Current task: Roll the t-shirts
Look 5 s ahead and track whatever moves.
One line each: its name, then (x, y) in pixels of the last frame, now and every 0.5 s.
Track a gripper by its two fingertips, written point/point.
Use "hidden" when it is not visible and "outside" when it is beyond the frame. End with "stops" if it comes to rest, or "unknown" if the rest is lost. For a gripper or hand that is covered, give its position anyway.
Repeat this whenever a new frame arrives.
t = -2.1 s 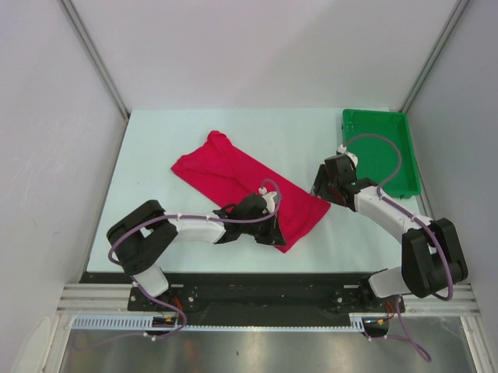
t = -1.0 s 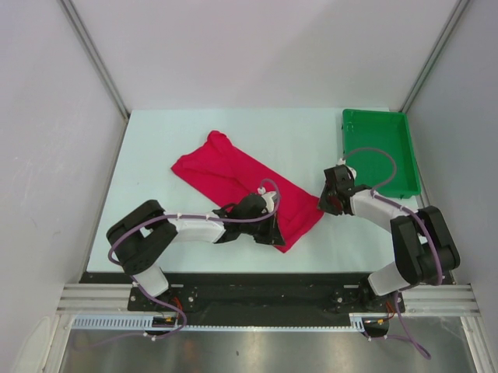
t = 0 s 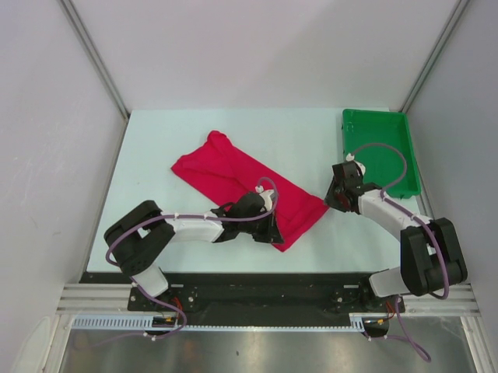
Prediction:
robot's left gripper: (283, 241)/(283, 241) (282, 241)/(282, 241) (281, 241)/(281, 241) (281, 241)/(281, 241) (281, 241)/(281, 241) (278, 242)/(278, 242) (274, 241)/(274, 241) (271, 236)/(271, 236) (274, 224)/(279, 226) (285, 219)/(288, 220) (289, 223)/(289, 223)
robot's right gripper: (327, 203)/(333, 205) (328, 204)/(328, 204) (321, 198)/(324, 200) (326, 201)/(332, 203) (325, 200)/(325, 200) (316, 196)/(316, 196) (312, 196)/(312, 196) (308, 193)/(308, 193) (308, 193)/(308, 193) (308, 193)/(308, 193) (307, 189)/(314, 190)

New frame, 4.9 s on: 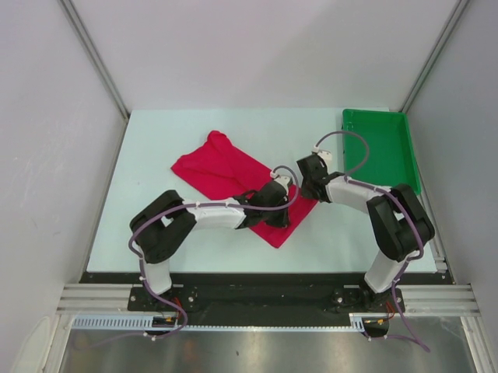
red t-shirt: (246, 186) (246, 186) (245, 186) (245, 186) (245, 186) (245, 186) (245, 186) (245, 186) (250, 194) (254, 199) (254, 200)
robot's left gripper: (289, 222)/(289, 222) (289, 223)/(289, 223) (289, 223)/(289, 223) (289, 223)/(289, 223) (288, 223)/(288, 223) (284, 220)/(296, 226) (279, 228)/(291, 237) (283, 235)/(283, 236) (295, 247)/(295, 247) (294, 253)/(294, 253) (295, 255)/(295, 255)
robot's right gripper: (307, 192)/(310, 193) (314, 189)/(325, 192) (307, 206)/(320, 212) (306, 198)/(317, 204) (311, 200)/(314, 201) (311, 200)/(314, 201) (311, 200)/(314, 201) (312, 200)/(314, 201) (322, 209)/(323, 209) (320, 209)/(332, 213) (325, 212)/(328, 213)

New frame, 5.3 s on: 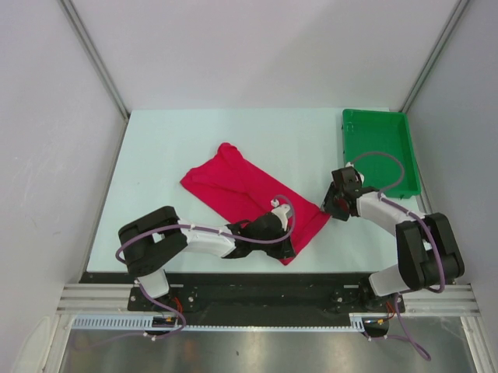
robot's left gripper: (295, 255)/(295, 255) (294, 255)/(294, 255) (294, 255)/(294, 255) (293, 254)/(293, 254) (292, 254)/(292, 254) (289, 252)/(294, 255) (300, 233)/(310, 240) (299, 238)/(309, 245) (304, 241)/(304, 241) (296, 236)/(296, 236) (296, 236)/(296, 236)
robot's right gripper: (323, 211)/(333, 215) (320, 211)/(335, 221) (316, 221)/(328, 231) (316, 217)/(327, 228) (319, 217)/(326, 224) (323, 222)/(323, 222) (322, 222)/(322, 222) (322, 222)/(322, 222) (314, 214)/(328, 225) (315, 208)/(326, 216) (312, 211)/(314, 212)

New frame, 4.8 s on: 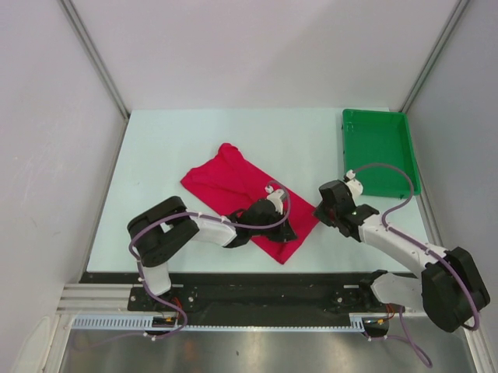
robot's left gripper: (296, 236)/(296, 236) (294, 236)/(296, 236) (284, 232)/(293, 236) (278, 248)/(288, 253) (284, 255)/(284, 255) (269, 244)/(281, 249) (293, 229)/(306, 239) (292, 235)/(304, 246) (295, 241)/(296, 241) (290, 241)/(290, 241) (289, 247)/(289, 247)
robot's right gripper: (315, 211)/(318, 213) (311, 211)/(313, 212) (310, 211)/(312, 212) (310, 210)/(312, 211) (310, 210)/(311, 211) (308, 208)/(309, 209) (308, 208)/(309, 209) (308, 208)/(309, 209) (304, 205)/(310, 209) (309, 198)/(323, 207) (304, 218)/(317, 227)

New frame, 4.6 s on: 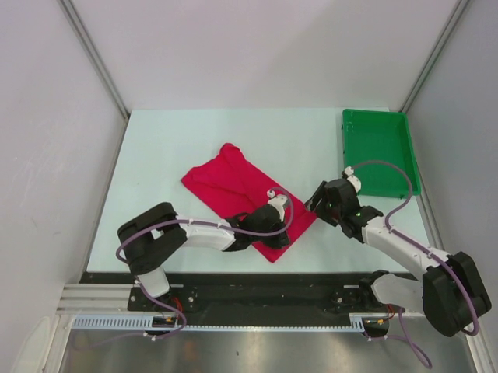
robot's left gripper: (289, 243)/(289, 243) (290, 247)/(290, 247) (285, 247)/(290, 248) (287, 231)/(300, 240) (288, 239)/(299, 252) (287, 241)/(289, 242) (284, 239)/(284, 239) (284, 241)/(284, 241) (283, 239)/(283, 239) (273, 236)/(282, 238) (276, 228)/(291, 240)
robot's right gripper: (306, 205)/(320, 213) (303, 218)/(316, 226) (309, 222)/(309, 222) (309, 221)/(309, 221) (308, 222)/(308, 222) (308, 221)/(308, 221) (300, 215)/(317, 223) (302, 216)/(318, 225) (298, 216)/(311, 222) (298, 214)/(300, 216) (297, 214)/(299, 215)

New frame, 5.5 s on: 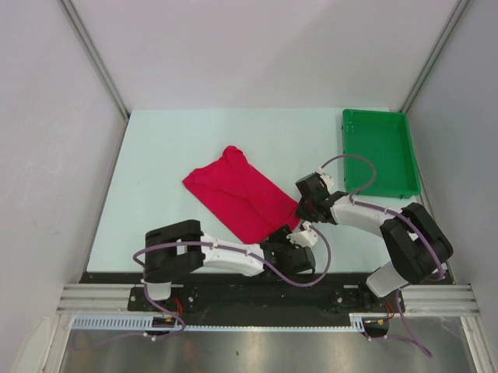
red t-shirt: (244, 200) (243, 200) (256, 212) (256, 214) (256, 214) (255, 213) stops
robot's left gripper: (272, 234)/(281, 243) (276, 238)/(276, 238) (292, 254)/(292, 254) (291, 252)/(291, 252) (287, 251)/(291, 251) (282, 236)/(297, 244) (283, 241)/(296, 253) (287, 248)/(287, 248) (279, 243)/(279, 243) (284, 247)/(284, 247) (279, 247)/(290, 252)
robot's right gripper: (297, 214)/(299, 215) (290, 209)/(309, 217) (310, 211)/(328, 222) (309, 224)/(323, 233) (307, 226)/(314, 230) (307, 225)/(311, 227) (306, 225)/(310, 226) (299, 219)/(316, 227) (303, 210)/(321, 220) (302, 221)/(311, 226) (305, 222)/(306, 223)

